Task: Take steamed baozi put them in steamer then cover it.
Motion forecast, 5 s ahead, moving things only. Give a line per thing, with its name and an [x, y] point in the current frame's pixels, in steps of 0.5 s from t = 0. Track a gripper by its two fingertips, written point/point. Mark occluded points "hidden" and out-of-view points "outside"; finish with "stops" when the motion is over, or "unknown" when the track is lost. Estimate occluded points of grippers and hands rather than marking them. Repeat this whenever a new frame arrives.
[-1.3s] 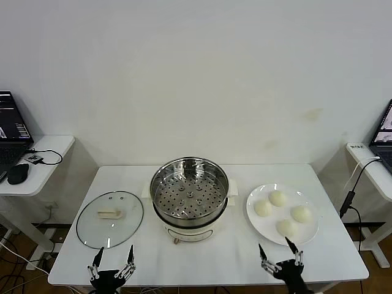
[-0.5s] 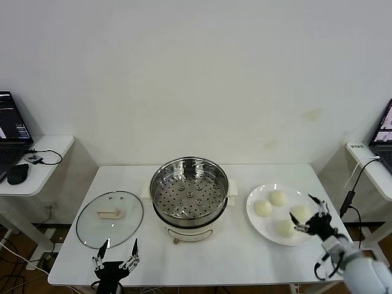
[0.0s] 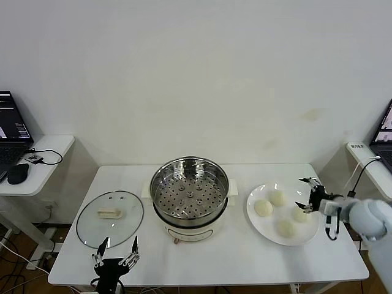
white steamed baozi: [278, 198] [278, 198] [278, 198] [278, 198] [278, 197] [279, 190] [267, 162] [224, 147] [199, 158] [187, 170] [186, 175]
robot's left gripper: [107, 238]/[135, 236] [104, 235]/[132, 233] [101, 233]/[129, 231] [100, 233]/[128, 231] [100, 233]/[128, 231] [100, 233]/[128, 230] [101, 230]/[129, 228] [99, 227]/[127, 225] [95, 227]/[124, 224] stops
robot's right gripper: [298, 182]/[295, 204] [290, 187]/[294, 208] [281, 188]/[285, 208] [277, 189]/[282, 207] [277, 192]/[281, 205] [277, 183]/[281, 197] [261, 150]/[265, 165] [211, 139]/[218, 154] [184, 160]/[196, 171] [181, 170]/[194, 178] [179, 168]/[197, 178]

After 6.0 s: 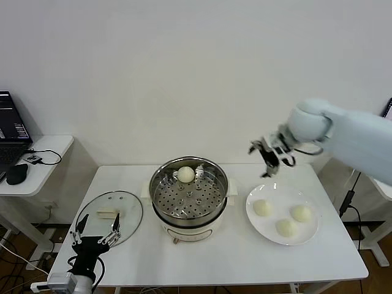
white steamed baozi: [263, 208] [263, 208] [263, 208] [263, 208] [262, 206] [265, 202] [265, 175] [223, 170] [188, 169] [177, 180] [168, 189]
robot's left gripper: [87, 215]/[117, 214] [83, 215]/[113, 214] [77, 217]/[108, 216] [75, 217]/[106, 216] [75, 217]/[105, 215] [75, 214]/[106, 213] [79, 210]/[110, 209] [78, 208]/[109, 207] [73, 207]/[105, 206] stops
robot's right gripper: [257, 161]/[266, 183] [274, 184]/[282, 206] [268, 197]/[274, 218] [263, 198]/[268, 218] [262, 200]/[265, 216] [265, 196]/[268, 210] [262, 165]/[266, 180] [222, 152]/[224, 168] [185, 165]/[187, 181] [172, 180]/[173, 195] [173, 177]/[174, 198]

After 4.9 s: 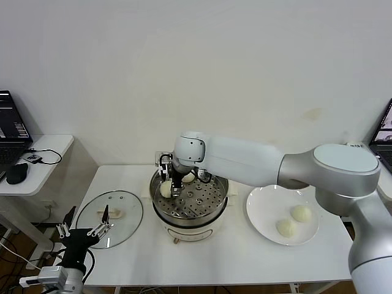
white steamed baozi: [286, 228] [286, 228] [286, 228] [286, 228] [286, 228] [286, 228] [286, 226] [289, 219] [277, 188] [237, 166] [199, 176]
robot's left gripper: [74, 206]/[105, 205] [74, 205]/[106, 204] [77, 209]/[108, 208] [78, 212]/[110, 212] [76, 214]/[107, 213] [73, 213]/[104, 213] [72, 213]/[104, 212] [72, 212]/[104, 211] [73, 209]/[105, 208] [70, 207]/[102, 206] [66, 206]/[98, 204]
robot's right gripper: [171, 179]/[172, 199] [199, 161]/[203, 183] [260, 173]/[269, 197] [291, 207]/[300, 231] [294, 217]/[303, 240] [288, 217]/[295, 239] [283, 220]/[288, 237] [286, 216]/[291, 232] [278, 182]/[283, 197] [231, 154]/[237, 170] [189, 173]/[200, 187]

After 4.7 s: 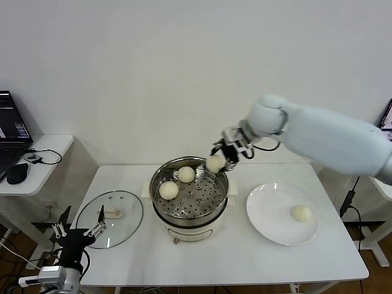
white steamed baozi: [216, 164] [188, 185] [188, 195] [188, 206] stops
white steamed baozi: [301, 213] [301, 213] [301, 213] [301, 213] [301, 213] [301, 213] [301, 213] [301, 213] [301, 213] [301, 212] [298, 205]
robot's right gripper: [210, 159]/[218, 175] [182, 182]/[194, 195] [179, 202]/[195, 212] [178, 194]/[199, 206] [202, 163]/[218, 183] [264, 167]/[273, 189] [301, 191]/[307, 213] [311, 203]/[316, 225] [304, 204]/[308, 224] [301, 206]/[304, 223] [302, 204]/[305, 219]

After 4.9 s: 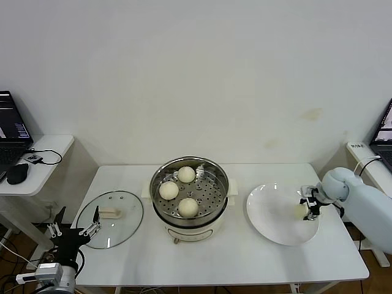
white steamed baozi: [302, 211] [280, 180] [245, 155] [208, 168] [202, 185] stops
robot's left gripper: [64, 207]/[96, 206] [67, 204]/[99, 204] [70, 203]/[102, 203] [67, 205]/[99, 204] [66, 206]/[98, 204] [66, 206]/[97, 205] [66, 204]/[98, 203] [69, 206]/[100, 206] [74, 203]/[102, 209] [81, 202]/[96, 216] [92, 200]/[101, 214]
robot's right gripper: [301, 206]/[304, 221] [293, 181]/[296, 196] [246, 149]/[249, 166] [210, 161]/[211, 178] [203, 178]/[204, 194] [204, 178]/[205, 198] [210, 162]/[210, 184] [223, 142]/[211, 164] [285, 153]/[260, 164] [353, 195]/[322, 196] [363, 216]/[331, 215]

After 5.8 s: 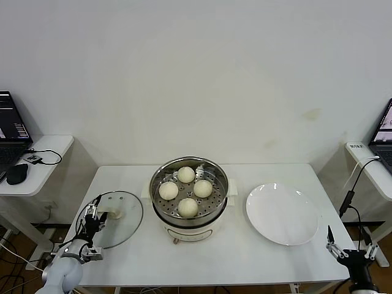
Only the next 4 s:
glass lid with cream handle: [110, 219] [110, 219] [108, 219] [101, 213] [91, 199] [120, 190] [144, 187] [164, 185] [184, 183]
robot's left gripper: [100, 195]/[107, 210] [103, 193]/[107, 206] [106, 199]/[108, 203] [100, 196]/[101, 197] [83, 178]/[84, 179] [105, 163]/[106, 165] [144, 161]/[145, 162] [162, 160]/[162, 162] [180, 157]/[181, 159]
robot's right gripper: [364, 227]/[332, 225] [363, 231]/[332, 229] [362, 230]/[330, 229] [356, 229]/[325, 228] [348, 226]/[317, 227] [338, 226]/[308, 226] [335, 230]/[305, 230] [326, 233]/[297, 233] [322, 237]/[294, 237]

